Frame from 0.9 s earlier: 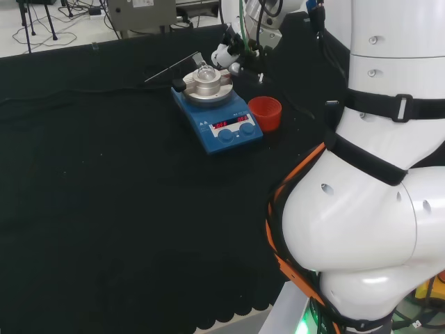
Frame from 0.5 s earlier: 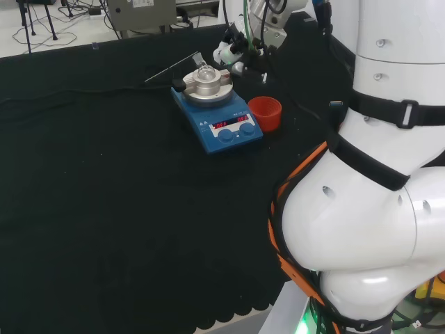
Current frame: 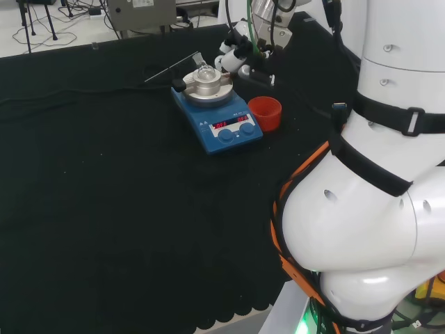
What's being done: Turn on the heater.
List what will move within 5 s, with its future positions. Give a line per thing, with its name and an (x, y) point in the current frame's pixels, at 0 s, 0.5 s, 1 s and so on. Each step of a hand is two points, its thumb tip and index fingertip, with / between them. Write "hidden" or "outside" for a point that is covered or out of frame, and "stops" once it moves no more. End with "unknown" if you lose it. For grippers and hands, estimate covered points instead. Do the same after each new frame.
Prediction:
white five-fingered robot hand: (219, 64)/(222, 50) (227, 86)/(227, 72) (230, 102)/(226, 88) (232, 117)/(226, 104) (236, 126)/(227, 113) (238, 131)/(227, 120) (237, 136)/(225, 126) (236, 141)/(225, 131) stops

